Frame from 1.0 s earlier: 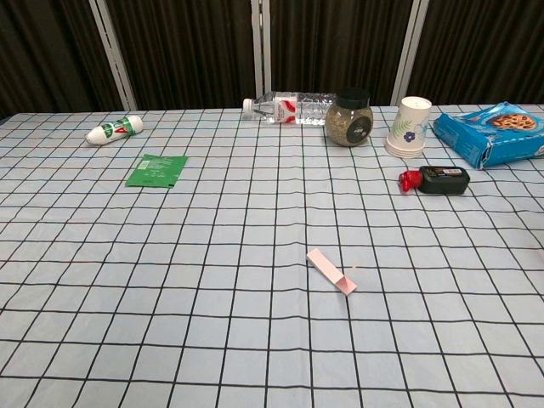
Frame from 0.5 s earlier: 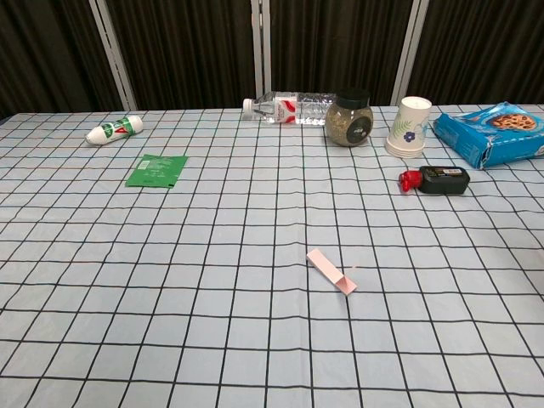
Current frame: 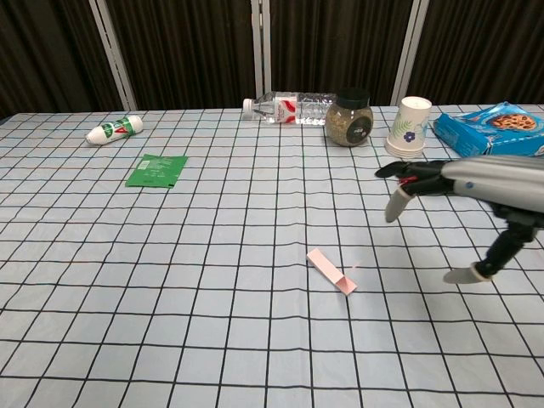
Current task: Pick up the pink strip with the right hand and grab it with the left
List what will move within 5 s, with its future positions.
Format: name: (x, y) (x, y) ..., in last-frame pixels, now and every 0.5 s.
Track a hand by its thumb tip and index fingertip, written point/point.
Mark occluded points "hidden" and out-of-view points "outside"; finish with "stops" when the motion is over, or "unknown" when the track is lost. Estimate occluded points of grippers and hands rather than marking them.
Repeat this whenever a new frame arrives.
pink sticky strip pad with blue back: (332, 271) (332, 271) (332, 271) (332, 271) (332, 272) (330, 274) (307, 247) (266, 182) (241, 150) (232, 149) (228, 148)
pink paper strip: (348, 280) (348, 280) (348, 280) (348, 280) (348, 280) (342, 275) (316, 227) (281, 152) (259, 115) (248, 112) (242, 117)
left robot hand: outside outside outside outside outside outside outside outside (146, 191)/(167, 133) (196, 183)/(212, 136) (209, 174)/(220, 147)
right robot hand: (445, 278)/(389, 220) (389, 271)/(357, 241) (371, 274)/(351, 257) (366, 275)/(351, 260) (359, 274)/(351, 266) (348, 264)/(348, 259) (323, 215)/(322, 210) (289, 143)/(290, 138) (266, 109)/(269, 103) (256, 105)/(258, 100) (250, 109)/(253, 103)

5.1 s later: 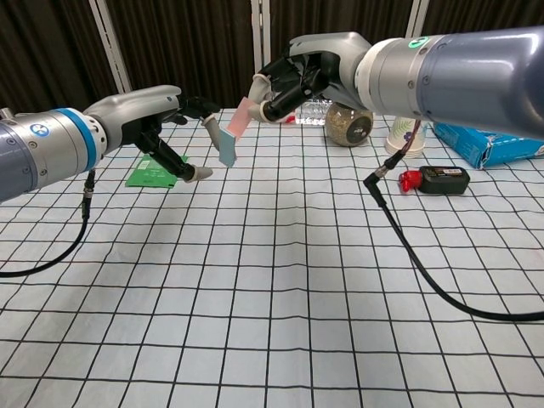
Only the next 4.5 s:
pink sticky strip pad with blue back: (227, 148) (229, 147) (224, 155) (221, 157) (224, 153) (222, 154) (200, 161) (176, 204) (170, 264) (161, 272)
pink paper strip: (241, 118) (242, 116) (239, 119) (234, 122) (239, 118) (240, 117) (259, 103) (321, 127) (373, 191) (373, 196)
left robot hand: (212, 172)/(221, 150) (212, 167)/(221, 145) (215, 167)/(224, 142) (221, 177)/(224, 153) (224, 168)/(224, 157) (220, 168)/(221, 160) (197, 173)/(198, 166) (170, 186)/(175, 148) (119, 178)/(127, 87) outside
right robot hand: (249, 110)/(252, 104) (251, 108)/(254, 102) (246, 111)/(250, 105) (241, 114)/(245, 108) (247, 111)/(251, 105) (249, 106)/(253, 100) (271, 89)/(274, 82) (342, 106)/(328, 74) (468, 144)/(424, 57) outside

